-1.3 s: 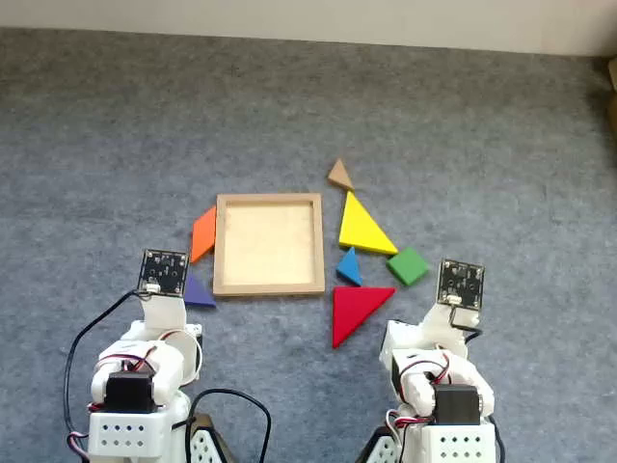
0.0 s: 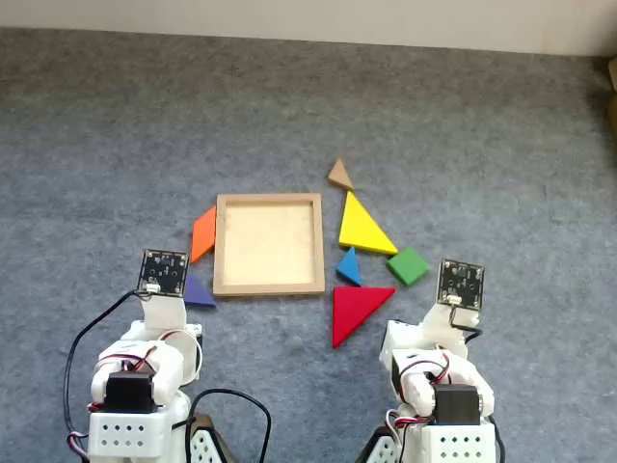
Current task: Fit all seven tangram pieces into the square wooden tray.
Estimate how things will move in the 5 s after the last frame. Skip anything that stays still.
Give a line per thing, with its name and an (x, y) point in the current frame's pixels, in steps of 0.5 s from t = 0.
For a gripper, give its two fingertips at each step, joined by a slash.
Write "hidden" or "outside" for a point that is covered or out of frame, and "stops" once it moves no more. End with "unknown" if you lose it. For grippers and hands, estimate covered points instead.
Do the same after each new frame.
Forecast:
yellow large triangle: (362, 228) (362, 228) (362, 228) (362, 228) (362, 228) (362, 228) (363, 228) (358, 224) (352, 219) (329, 223) (292, 237)
right gripper: (422, 334)/(434, 336) (425, 304)/(437, 305) (427, 273)/(440, 275) (430, 243)/(443, 245) (381, 240)/(407, 232) (342, 237)/(380, 221) (344, 236)/(378, 222) (339, 232)/(371, 218) (334, 227)/(365, 214) (311, 225)/(342, 217) (271, 227)/(305, 225)

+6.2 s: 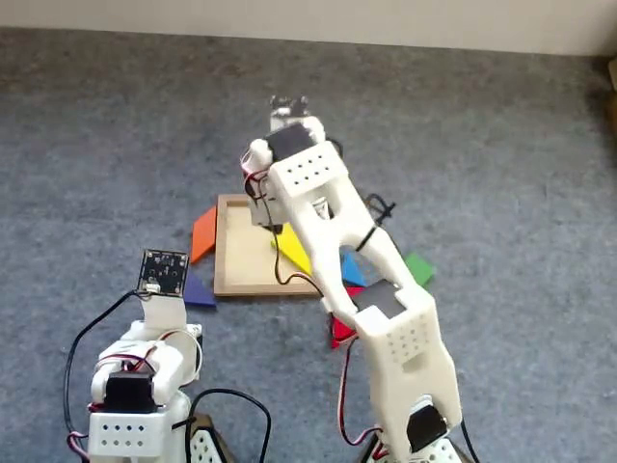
right gripper: (274, 225)/(316, 221) (309, 252)/(353, 248) (345, 279)/(390, 275) (341, 288)/(384, 299) (336, 296)/(375, 314) (334, 298)/(371, 318) (334, 298)/(370, 318) (337, 295)/(372, 319) (340, 294)/(373, 320) (339, 297)/(372, 320) (336, 301)/(371, 321)

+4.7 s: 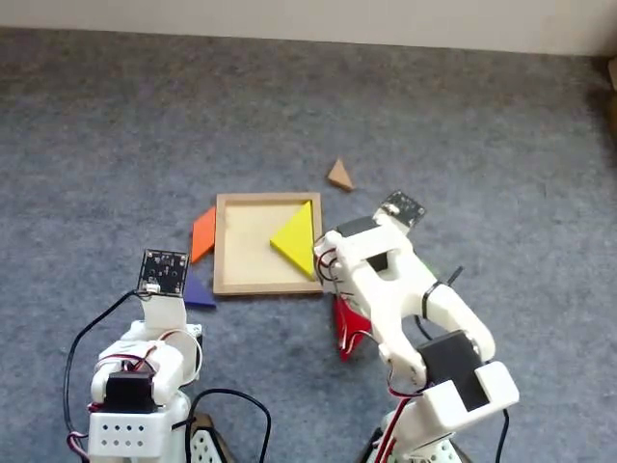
red large triangle: (359, 315) (359, 317) (359, 319) (359, 319) (359, 319) (359, 318) (359, 319) (360, 320) (373, 318) (392, 314) (400, 313)
right gripper: (338, 298)/(371, 320) (334, 303)/(372, 323) (331, 308)/(372, 325) (333, 308)/(372, 325) (333, 307)/(372, 324) (334, 301)/(372, 321) (334, 304)/(372, 322) (334, 307)/(372, 322) (340, 299)/(379, 309) (346, 286)/(388, 287) (356, 285)/(399, 282)

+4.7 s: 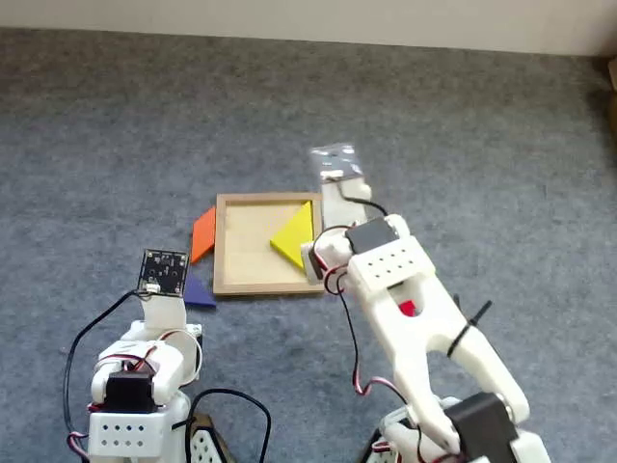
red large triangle: (399, 313) (400, 313) (401, 313) (403, 314) (399, 306) (384, 273) (372, 252) (344, 236) (288, 219) hidden (260, 265)
right gripper: (349, 282)/(391, 278) (361, 288)/(403, 284) (373, 294)/(415, 291) (382, 304)/(422, 300) (382, 300)/(414, 298) (380, 288)/(401, 285) (376, 279)/(392, 275) (358, 263)/(371, 255) (314, 240)/(322, 229) (281, 256)/(283, 241) (274, 270)/(277, 240)

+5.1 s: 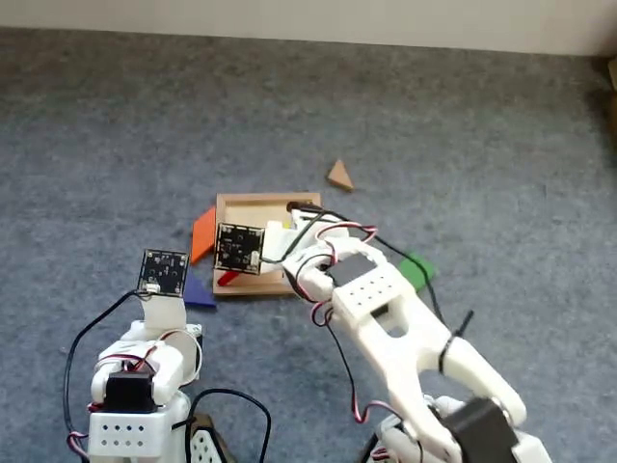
red large triangle: (260, 265) (262, 266) (263, 267) (264, 268) (264, 268) (264, 268) (264, 268) (264, 268) (266, 269) (270, 271) (274, 273)
green square: (415, 271) (415, 271) (415, 271) (415, 271) (418, 274) (421, 276) (420, 269) (415, 255) hidden hidden hidden
right gripper: (274, 272)/(278, 239) (314, 273)/(330, 244) (354, 275)/(382, 250) (394, 276)/(434, 255) (402, 273)/(439, 260) (405, 278)/(437, 264) (403, 271)/(433, 257) (365, 236)/(394, 220) (308, 212)/(335, 194) (289, 229)/(316, 209) (269, 247)/(297, 225)

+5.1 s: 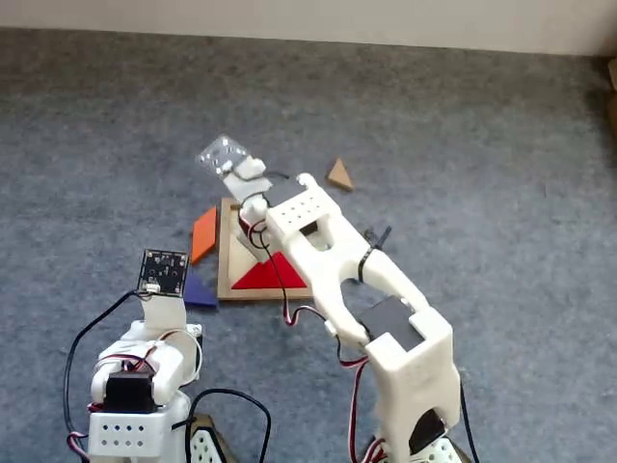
blue small triangle: hidden (352, 262) (352, 262) (352, 262) (353, 264) (351, 267) (349, 269) (352, 268) hidden hidden (295, 252)
right gripper: (265, 251)/(293, 228) (307, 215)/(336, 200) (335, 205)/(364, 195) (342, 238)/(373, 230) (341, 262)/(373, 256) (339, 269)/(368, 264) (339, 272)/(360, 266) (342, 268)/(359, 259) (306, 254)/(319, 243) (293, 263)/(305, 252) (283, 248)/(303, 231)

